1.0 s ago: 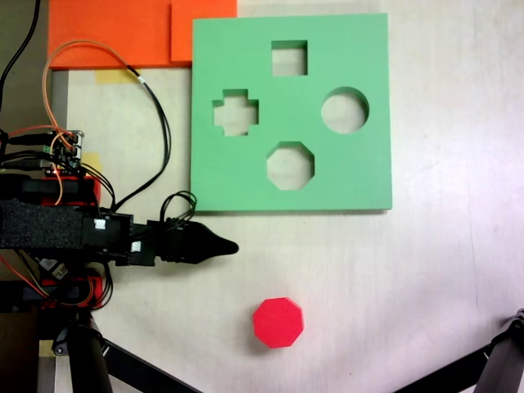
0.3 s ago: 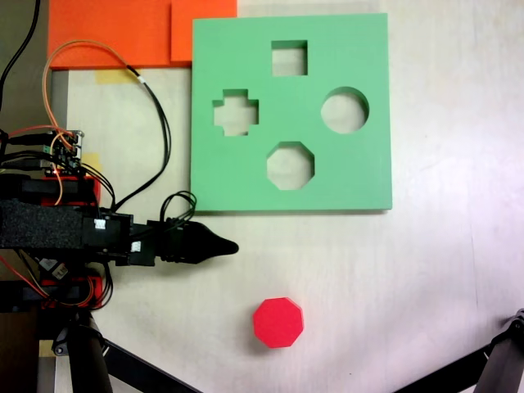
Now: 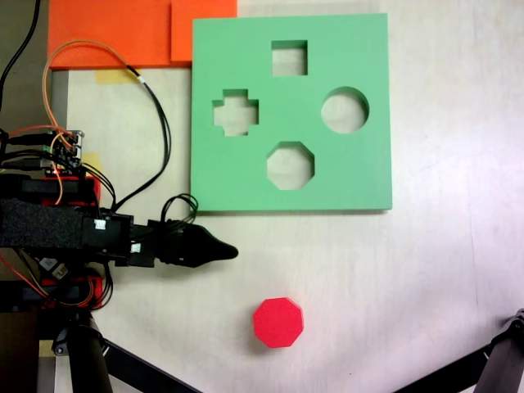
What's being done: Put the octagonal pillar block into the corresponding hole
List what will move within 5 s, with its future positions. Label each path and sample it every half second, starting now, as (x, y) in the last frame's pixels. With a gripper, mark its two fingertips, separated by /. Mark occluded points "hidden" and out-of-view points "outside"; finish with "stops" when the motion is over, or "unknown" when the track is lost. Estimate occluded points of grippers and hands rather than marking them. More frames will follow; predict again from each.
red octagonal pillar block: (278, 323) (278, 323) (278, 323) (278, 323) (279, 322) (281, 319) (282, 306) (278, 252) (280, 192) (275, 162) (285, 158)
black robot gripper: (237, 251)/(237, 254) (199, 257)/(197, 267) (232, 263)/(228, 277) (258, 280)/(254, 339) (277, 295)/(272, 370) (281, 296)/(276, 352) (283, 285)/(279, 325) (275, 230)/(275, 270) (275, 169)/(278, 209) (269, 139)/(274, 179) (279, 135)/(283, 175)

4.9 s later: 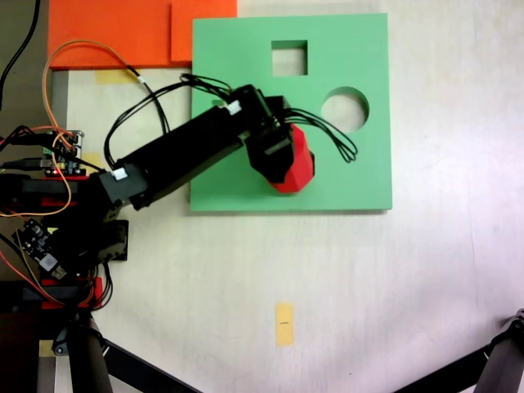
black robot gripper: (278, 135)/(283, 175) (281, 133)/(284, 173) (282, 131)/(284, 171) (282, 131)/(285, 173) (281, 128)/(283, 188) (282, 130)/(285, 191) (282, 133)/(285, 198) (295, 172)/(298, 230) (290, 207)/(291, 248) (266, 221)/(267, 245) (242, 235)/(242, 241)

